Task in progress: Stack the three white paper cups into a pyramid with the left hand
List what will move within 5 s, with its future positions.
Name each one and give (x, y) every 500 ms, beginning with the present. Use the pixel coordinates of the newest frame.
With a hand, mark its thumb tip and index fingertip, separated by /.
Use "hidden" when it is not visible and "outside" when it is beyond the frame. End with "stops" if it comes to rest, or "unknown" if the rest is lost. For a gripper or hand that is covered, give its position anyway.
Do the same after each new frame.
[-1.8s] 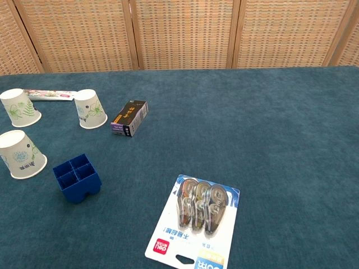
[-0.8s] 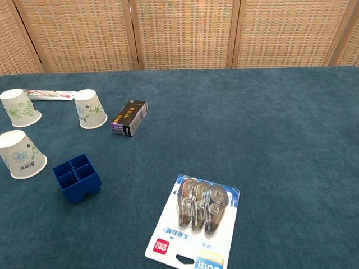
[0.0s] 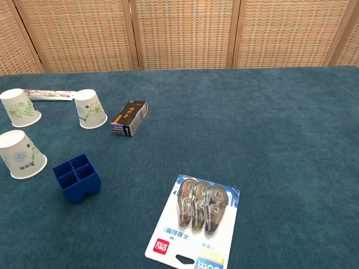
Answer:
white paper cup with green leaf print: (20, 108) (20, 108) (20, 108) (20, 108) (20, 108) (20, 110) (23, 109) (39, 102) (53, 104) (57, 107) (58, 108)
left robot hand: outside outside outside outside (9, 112)/(21, 88) (12, 113)/(22, 93) (18, 111)/(26, 93) (35, 104)/(42, 86) (48, 106)/(56, 87) (51, 108)/(61, 82) (50, 101)/(63, 67)

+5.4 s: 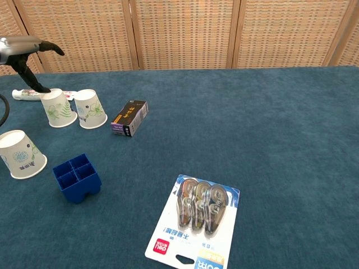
white paper cup with blue flower print: (21, 155) (21, 155) (21, 155) (21, 155) (22, 152) (30, 114) (42, 77) (53, 73) (61, 78) stops
left robot hand: (49, 91)/(63, 54) (24, 110)/(46, 76) (0, 138)/(22, 111) (0, 153)/(21, 125) (3, 155)/(25, 131) (13, 117)/(31, 92) (27, 78)/(40, 54) (41, 72)/(50, 51) (49, 77)/(58, 57) (51, 72)/(62, 45) (32, 61)/(38, 27)

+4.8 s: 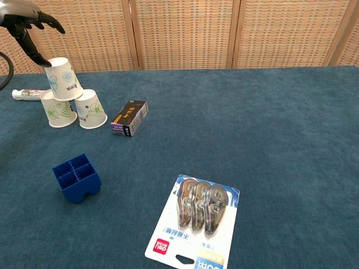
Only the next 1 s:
left robot hand: (50, 66)/(64, 32) (4, 55)/(0, 20) outside

